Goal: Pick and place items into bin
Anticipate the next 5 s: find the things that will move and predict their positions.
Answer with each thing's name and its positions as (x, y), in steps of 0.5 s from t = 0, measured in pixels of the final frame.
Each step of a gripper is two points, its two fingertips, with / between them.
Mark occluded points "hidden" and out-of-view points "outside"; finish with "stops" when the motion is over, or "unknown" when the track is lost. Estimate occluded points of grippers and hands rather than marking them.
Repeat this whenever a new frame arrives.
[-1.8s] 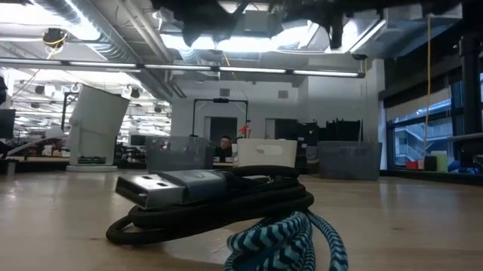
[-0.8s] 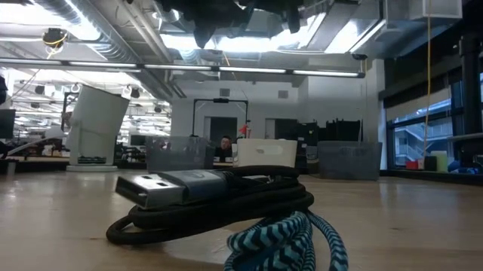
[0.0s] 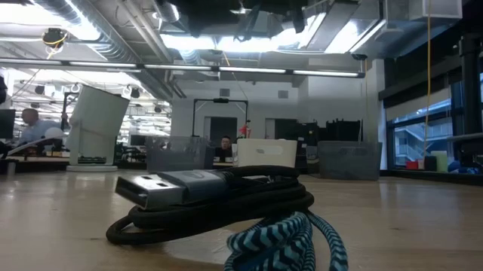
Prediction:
light teal coiled cable: (246, 25) (295, 51) (325, 101) hidden hidden hidden hidden hidden hidden hidden hidden
robot's left gripper: (240, 19)/(240, 8) (172, 38)/(173, 35) (159, 45)/(159, 44) (157, 47)/(159, 45) (157, 47)/(160, 45) (157, 48)/(160, 46) (172, 50)/(175, 47) (192, 94)/(196, 92) (215, 130)/(221, 126) (211, 141)/(218, 138) (206, 143)/(213, 140)
robot's right gripper: (241, 2)/(243, 5) (285, 46)/(285, 47) (315, 102)/(316, 102) (333, 156)/(334, 156) (332, 161)/(334, 161) (330, 157)/(336, 159) (322, 95)/(323, 96) (320, 105)/(320, 105) (301, 126)/(302, 126) (281, 143)/(281, 143) (282, 162)/(285, 164)

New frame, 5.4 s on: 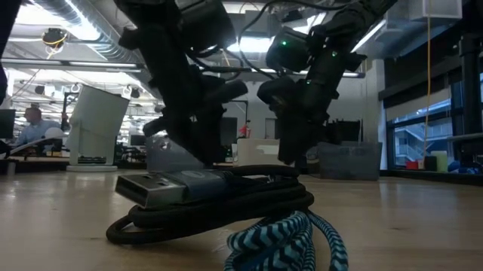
robot's left gripper: (211, 164)/(219, 162) (210, 176)/(218, 174) (203, 181)/(211, 180) (212, 152)/(218, 150) (213, 158)/(216, 157) (210, 173)/(213, 172) (209, 175)/(212, 175) (204, 177)/(207, 177) (198, 176)/(201, 176) (193, 173)/(195, 173) (182, 174)/(185, 174)
robot's right gripper: (279, 161)/(285, 164) (269, 156)/(275, 160) (260, 158)/(271, 168) (258, 146)/(272, 160) (256, 144)/(269, 158) (253, 140)/(265, 155) (253, 139)/(264, 154) (252, 139)/(264, 155) (244, 157)/(258, 173) (236, 157)/(250, 176) (232, 157)/(246, 176)

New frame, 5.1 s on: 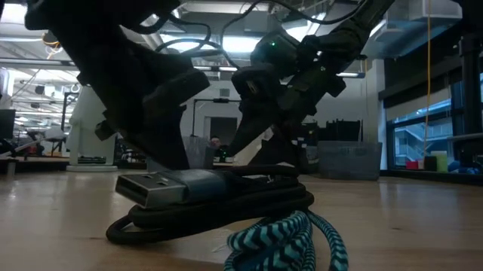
flat white box: hidden hidden hidden hidden hidden hidden hidden (191, 172) (181, 160) (181, 155) (214, 137)
robot's left gripper: (182, 173)/(185, 173) (175, 180)/(177, 179) (155, 194)/(157, 193) (160, 180)/(162, 180) (172, 162)/(174, 161) (169, 175)/(171, 174) (162, 174)/(164, 174) (159, 177)/(162, 177) (151, 178)/(153, 178) (147, 181)/(150, 181) (175, 139)/(184, 136)
robot's right gripper: (229, 154)/(243, 174) (230, 153)/(244, 174) (232, 148)/(246, 171) (236, 146)/(249, 171) (235, 146)/(247, 170) (227, 138)/(238, 162) (222, 156)/(234, 180) (213, 152)/(226, 177) (177, 142)/(188, 166) (176, 150)/(178, 155) (218, 137)/(220, 141)

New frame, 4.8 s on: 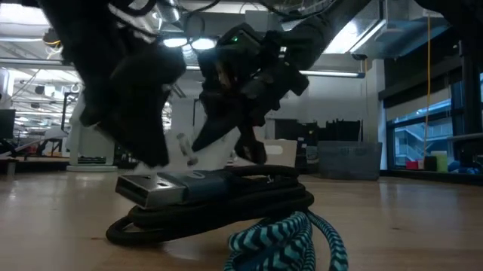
flat white box: (190, 151) (250, 114) (241, 69) (183, 88) (171, 135) (174, 161) (175, 166) stops
robot's left gripper: (156, 166)/(166, 165) (193, 102)/(201, 96) (187, 89)/(193, 83) (140, 109)/(141, 109) (122, 104)/(122, 103) (127, 98)/(127, 97) (128, 98)/(128, 97) (146, 86)/(146, 84) (165, 83)/(167, 80) (206, 72)/(211, 70) (188, 85)/(192, 82)
robot's right gripper: (194, 149)/(196, 154) (257, 117)/(258, 120) (245, 67)/(246, 71) (185, 89)/(187, 92) (174, 126)/(176, 129) (176, 131)/(181, 136) (184, 122)/(193, 130) (249, 92)/(257, 95) (300, 99)/(305, 102) (382, 91)/(386, 98) (405, 67)/(405, 68)

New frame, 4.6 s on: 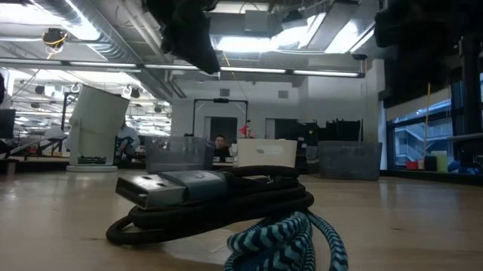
black coiled USB cable: (211, 203) (211, 203) (211, 203) (211, 203) (211, 203) (210, 196) (218, 72) (276, 65) (315, 87) (334, 131) (341, 156)
robot's left gripper: (213, 73)/(217, 70) (172, 89)/(173, 87) (117, 119)/(105, 118) (72, 96)/(51, 92) (47, 88)/(18, 81) (43, 86)/(14, 79) (44, 89)/(14, 83) (94, 100)/(78, 97) (153, 108)/(149, 110) (162, 114)/(165, 117) (166, 116)/(170, 118)
robot's right gripper: (391, 88)/(393, 95) (408, 68)/(408, 69) (358, 48)/(358, 48) (248, 45)/(251, 48) (224, 122)/(228, 132) (224, 215)/(229, 207) (218, 132)/(219, 133) (286, 52)/(287, 52) (318, 106)/(319, 106) (340, 142)/(340, 142) (343, 154)/(345, 152)

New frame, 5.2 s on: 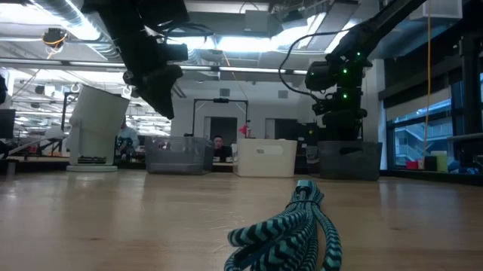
robot's left gripper: (167, 116)/(171, 118) (166, 118)/(171, 119) (166, 118)/(171, 119) (162, 124)/(160, 125) (146, 111)/(140, 111) (130, 97)/(124, 94) (132, 94)/(126, 91) (133, 93)/(129, 90) (133, 94)/(130, 89) (134, 94)/(129, 90) (154, 81)/(150, 79)
robot's right gripper: (343, 151)/(345, 150) (336, 138)/(339, 137) (341, 133)/(348, 132) (326, 69)/(339, 79) (338, 50)/(358, 62) outside outside outside outside outside (360, 30)/(361, 32)

